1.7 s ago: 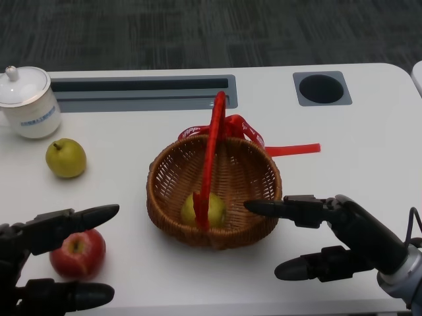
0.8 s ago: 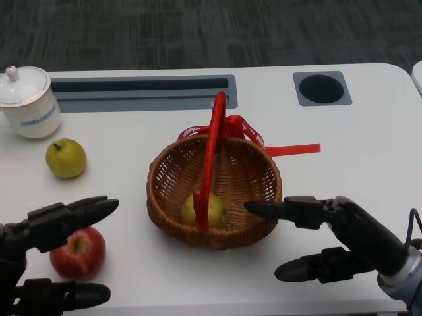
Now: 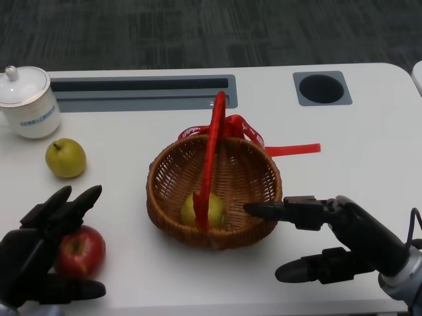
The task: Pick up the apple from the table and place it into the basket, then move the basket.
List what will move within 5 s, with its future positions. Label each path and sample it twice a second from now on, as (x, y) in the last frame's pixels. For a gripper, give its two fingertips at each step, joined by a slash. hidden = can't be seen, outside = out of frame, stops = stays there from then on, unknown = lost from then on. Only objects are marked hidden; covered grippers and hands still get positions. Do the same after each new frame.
red apple: (78, 253) (82, 247) (86, 241) (90, 214) (129, 180) (168, 151) (178, 161) (182, 179) (187, 192) stops
yellow-green pear: (203, 211) (203, 211) (203, 211) (203, 211) (203, 211) (206, 209) (214, 208) (223, 208) (230, 209) stops
left gripper: (105, 290)/(101, 188) (114, 279)/(100, 189) (124, 268)/(99, 190) (131, 241)/(98, 165) (170, 217)/(141, 132) (203, 191)/(184, 105) (199, 186)/(184, 96) (186, 184)/(175, 90) (173, 190)/(164, 95) (135, 219)/(128, 132) (110, 239)/(109, 155)
right gripper: (276, 275)/(244, 207) (276, 277)/(244, 209) (276, 279)/(245, 211) (276, 278)/(245, 212) (273, 280)/(241, 214) (271, 281)/(239, 215) (274, 276)/(242, 211) (277, 270)/(245, 206) (285, 257)/(250, 194) (291, 221)/(244, 175) (293, 207)/(238, 180)

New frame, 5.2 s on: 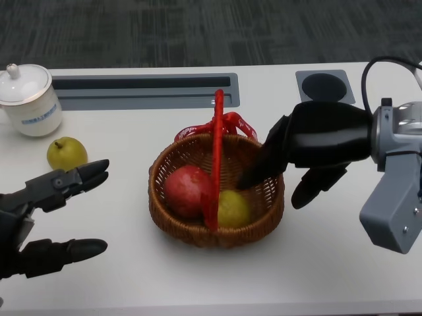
red apple: (188, 191) (194, 188) (189, 186) (180, 177) (238, 138) (296, 99) (327, 93) (328, 96) (318, 98) stops
wicker basket with red handle: (214, 186) (221, 187) (215, 189) (208, 179) (259, 143) (309, 107) (333, 103) (328, 104) stops
yellow-green pear: (229, 210) (232, 212) (222, 216) (211, 203) (252, 165) (293, 128) (312, 121) (308, 119) (309, 122) stops
left gripper: (107, 246)/(108, 163) (113, 250)/(113, 171) (116, 250)/(114, 179) (110, 253)/(107, 185) (106, 285)/(107, 212) (102, 315)/(106, 240) (102, 315)/(106, 280) (116, 315)/(117, 269) (122, 312)/(123, 242) (114, 290)/(118, 217) (107, 269)/(112, 192)
right gripper: (295, 206)/(238, 186) (311, 227)/(258, 223) (290, 238)/(246, 234) (271, 225)/(231, 216) (294, 194)/(264, 176) (316, 163)/(297, 136) (314, 159)/(312, 130) (298, 164)/(297, 117) (307, 131)/(313, 72) (288, 184)/(277, 116) (268, 237)/(241, 161)

